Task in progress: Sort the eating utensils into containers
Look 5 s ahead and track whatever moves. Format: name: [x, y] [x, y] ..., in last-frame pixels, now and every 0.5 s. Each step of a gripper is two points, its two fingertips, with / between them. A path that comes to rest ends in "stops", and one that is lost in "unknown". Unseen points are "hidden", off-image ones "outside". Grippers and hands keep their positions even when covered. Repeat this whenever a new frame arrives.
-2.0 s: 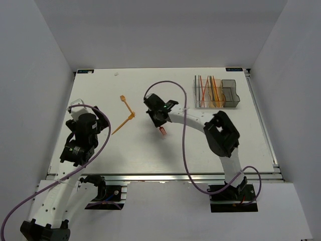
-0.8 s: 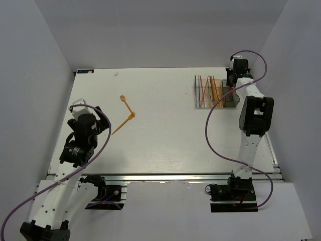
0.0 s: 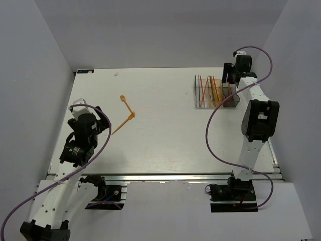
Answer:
orange plastic fork: [124, 124] [124, 124] [124, 124] [128, 126] [134, 130] [155, 116] [168, 113] [172, 114] [201, 82] [230, 78] [230, 82]
robot's left gripper: [87, 124]/[104, 116] [105, 111]/[121, 107] [117, 121]/[129, 121] [129, 123]/[130, 124] [133, 131]/[133, 131] [153, 105]/[153, 105] [170, 113]/[170, 113] [170, 111]/[171, 110] [131, 100]/[149, 95] [118, 129]/[136, 131] [118, 126]/[135, 127]
robot's right gripper: [224, 79]/[236, 80] [189, 97]/[202, 97] [185, 116]/[196, 114] [186, 116]/[197, 113] [186, 120]/[196, 117] [174, 132]/[180, 129] [167, 124]/[172, 122] [170, 122]/[170, 122] [201, 92]/[201, 92] [230, 85]/[230, 85] [232, 88]/[232, 88]

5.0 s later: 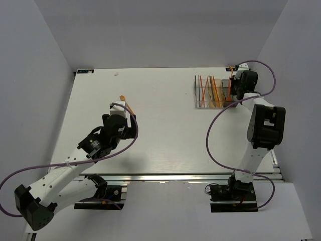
orange plastic fork: [230, 82] [229, 86] [228, 89] [228, 89] [228, 89] [228, 89] [228, 89] [228, 89] [228, 89] hidden [228, 89]
orange plastic fork: [127, 105] [127, 105] [127, 105] hidden hidden [132, 106] [145, 108] [156, 108] [158, 108] [194, 90] hidden
robot's left gripper: [118, 126]/[135, 127] [118, 127]/[135, 127] [118, 127]/[135, 128] [120, 121]/[137, 118] [120, 104]/[132, 99] [125, 103]/[126, 103] [136, 113]/[136, 113] [156, 104]/[156, 104] [159, 105]/[159, 105] [137, 100]/[152, 94] [120, 128]/[136, 127]
robot's right gripper: [232, 88]/[232, 88] [231, 92]/[231, 92] [225, 92]/[238, 91] [233, 71]/[248, 73] [214, 95]/[224, 100] [208, 98]/[217, 100] [181, 113]/[189, 111] [158, 123]/[165, 120] [155, 113]/[158, 113] [182, 101]/[182, 101] [235, 84]/[235, 84]

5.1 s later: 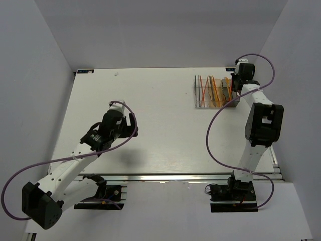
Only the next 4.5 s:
robot's left gripper: [120, 128]/[137, 128] [123, 125]/[139, 125] [123, 125]/[139, 126] [123, 125]/[139, 126] [123, 124]/[139, 126] [112, 122]/[129, 120] [78, 113]/[95, 103] [72, 127]/[89, 116] [74, 128]/[91, 117] [75, 128]/[91, 118]
robot's right gripper: [236, 87]/[236, 87] [237, 87]/[237, 87] [235, 88]/[235, 88] [236, 86]/[236, 86] [233, 87]/[238, 87] [231, 80]/[246, 81] [224, 105]/[241, 106] [224, 121]/[242, 121] [229, 126]/[247, 127] [227, 125]/[245, 126]

